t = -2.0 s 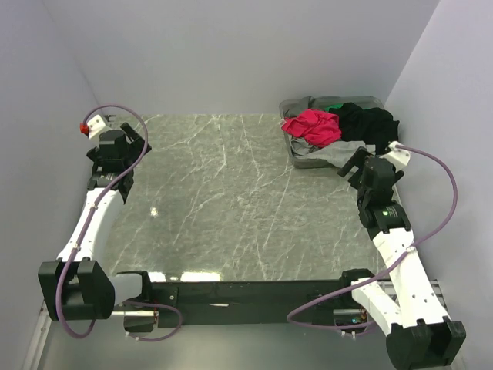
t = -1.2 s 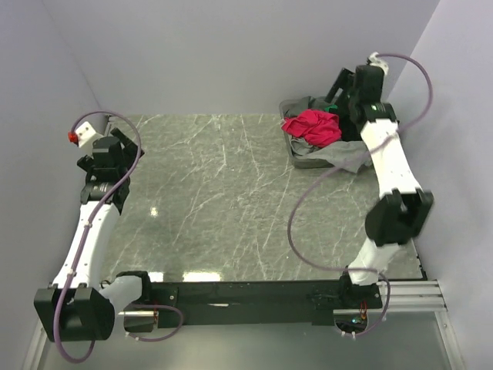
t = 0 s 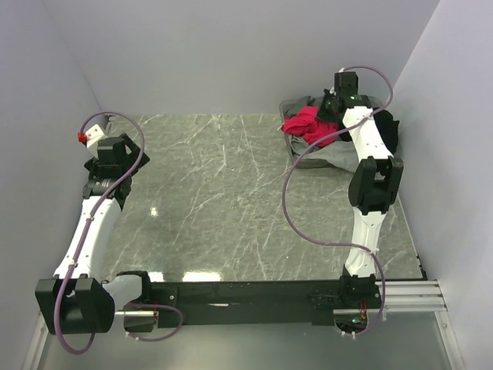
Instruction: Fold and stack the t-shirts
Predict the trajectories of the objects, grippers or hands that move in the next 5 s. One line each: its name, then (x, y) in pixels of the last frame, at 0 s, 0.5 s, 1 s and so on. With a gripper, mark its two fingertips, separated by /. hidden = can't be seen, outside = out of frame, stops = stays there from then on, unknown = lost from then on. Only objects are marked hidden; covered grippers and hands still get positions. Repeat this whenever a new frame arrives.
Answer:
red t-shirt: (312, 126) (314, 106) (240, 129) (225, 195) stops
robot's left gripper: (117, 171)/(139, 154) (114, 157)/(135, 140) (108, 157)/(130, 139) (117, 179)/(137, 162) (173, 186)/(193, 178) (201, 183)/(218, 178) (207, 192)/(223, 188) (203, 194)/(217, 192) (201, 192)/(213, 190) (199, 187)/(210, 185) (208, 184)/(208, 184)
robot's right gripper: (316, 118)/(316, 118) (319, 71)/(319, 71) (264, 54)/(264, 54) (273, 153)/(287, 155) (267, 169)/(279, 171) (266, 182)/(276, 184) (270, 186)/(279, 188) (270, 188)/(277, 189) (271, 186)/(271, 186) stops

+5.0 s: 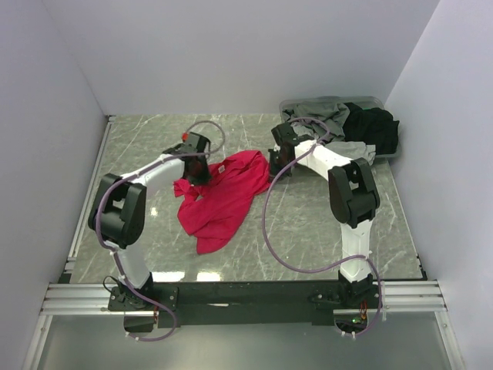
red t-shirt: (223, 194) (217, 173) (235, 106) (233, 115) (243, 172) stops
robot's left gripper: (207, 183)/(207, 183) (168, 130)/(168, 130) (125, 88)/(125, 88) (119, 83)/(119, 83) (146, 139)/(155, 124) (144, 186)/(156, 174) (141, 208)/(149, 198) (145, 212)/(151, 204) (148, 214)/(152, 207) (153, 207)/(154, 206) (154, 198)/(154, 198)
robot's right gripper: (270, 181)/(270, 181) (283, 127)/(283, 127) (337, 59)/(337, 59) (338, 15)/(338, 15) (281, 92)/(299, 97) (271, 125)/(289, 126) (275, 169)/(291, 171) (276, 171)/(291, 173) (276, 171)/(291, 173) (276, 171)/(291, 173) (280, 191)/(295, 192)

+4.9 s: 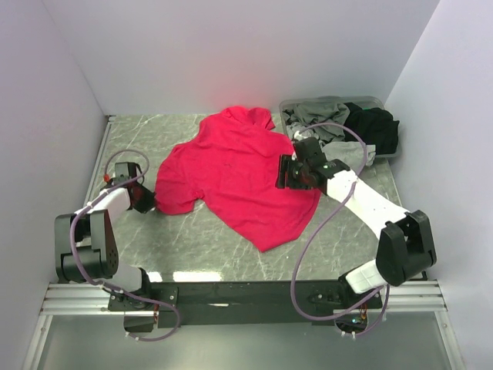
red t-shirt: (241, 175) (241, 174) (241, 174) (241, 173) (240, 170) (236, 165) stops
robot's left gripper: (155, 204)/(155, 204) (150, 191)/(150, 191) (147, 188)/(147, 188) (147, 189)/(147, 189) (143, 186)/(143, 186) (143, 184)/(143, 184) (144, 182)/(144, 182) (145, 184)/(145, 184) (145, 184)/(145, 184) (145, 184)/(145, 184) (138, 169)/(138, 169)
robot's right gripper: (277, 184)/(292, 185) (287, 216)/(303, 217) (287, 230)/(302, 232) (293, 235)/(293, 235) (295, 211)/(295, 211) (280, 173)/(286, 173) (291, 204)/(296, 204) (289, 201)/(294, 201) (289, 200)/(292, 200) (290, 200)/(290, 200) (295, 173)/(295, 173)

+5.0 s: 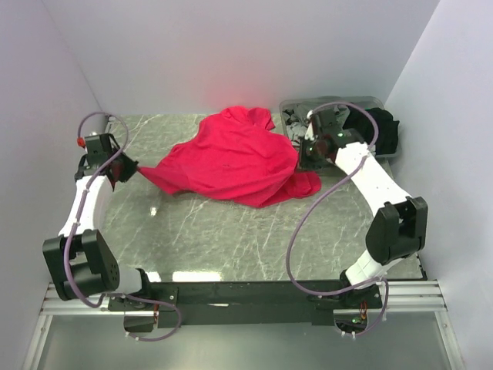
red t-shirt: (235, 161) (239, 143) (207, 150) (199, 157) (186, 111) (167, 119) (193, 169) (193, 197) stops
robot's left gripper: (138, 167)/(138, 167) (110, 105)/(110, 105) (43, 56)/(43, 56) (95, 56)/(95, 56) (65, 37)/(65, 37) outside (108, 57)/(111, 53) (139, 124)/(152, 110) (140, 178)/(156, 163) (139, 191)/(154, 175) (140, 198)/(155, 183)
robot's right gripper: (296, 170)/(296, 170) (310, 107)/(310, 107) (338, 69)/(338, 69) (293, 66)/(293, 66) (300, 51)/(300, 51) (338, 36)/(338, 36) (275, 53)/(275, 53) (265, 107)/(280, 109) (252, 134)/(268, 133) (247, 176)/(263, 173) (247, 190)/(263, 188)

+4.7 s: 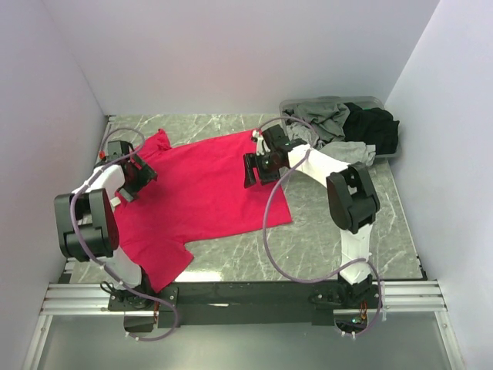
red t-shirt: (193, 197) (195, 192) (198, 186) (200, 181) stops
robot's left gripper: (139, 196)/(155, 180) (140, 191)/(155, 176) (150, 169)/(164, 156) (153, 164)/(168, 152) (131, 176)/(146, 160) (134, 232)/(139, 217) (138, 252)/(140, 238) (139, 256)/(141, 245) (140, 252)/(141, 248) (139, 245)/(139, 245) (138, 243)/(138, 243)
robot's right gripper: (245, 186)/(261, 183) (250, 190)/(266, 189) (261, 180)/(276, 182) (263, 179)/(277, 181) (262, 168)/(278, 170) (263, 170)/(279, 172) (266, 170)/(281, 173) (268, 169)/(283, 172) (271, 176)/(286, 179) (279, 199)/(292, 200) (280, 212)/(291, 212)

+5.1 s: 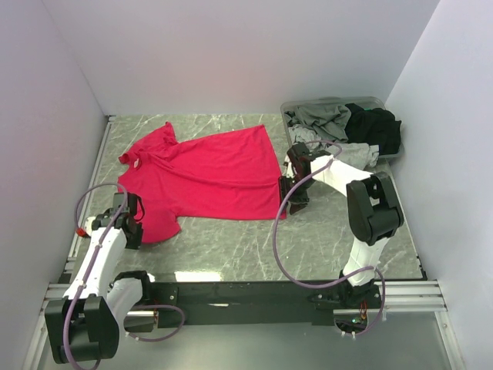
robot's left gripper: (137, 242)/(137, 242) (134, 240)/(134, 240) (131, 234)/(131, 234) (125, 235)/(125, 235) (120, 238)/(120, 238) (121, 210)/(121, 210) (135, 175)/(135, 175) (137, 155)/(137, 155) (139, 156)/(139, 156) (137, 154)/(137, 154) (128, 154)/(141, 141)
robot's right gripper: (280, 212)/(289, 213) (281, 219)/(285, 219) (286, 222)/(286, 222) (289, 229)/(289, 229) (291, 235)/(291, 235) (291, 227)/(291, 227) (291, 199)/(291, 199) (288, 190)/(288, 190) (288, 184)/(288, 184) (285, 178)/(285, 178) (280, 177)/(290, 178)

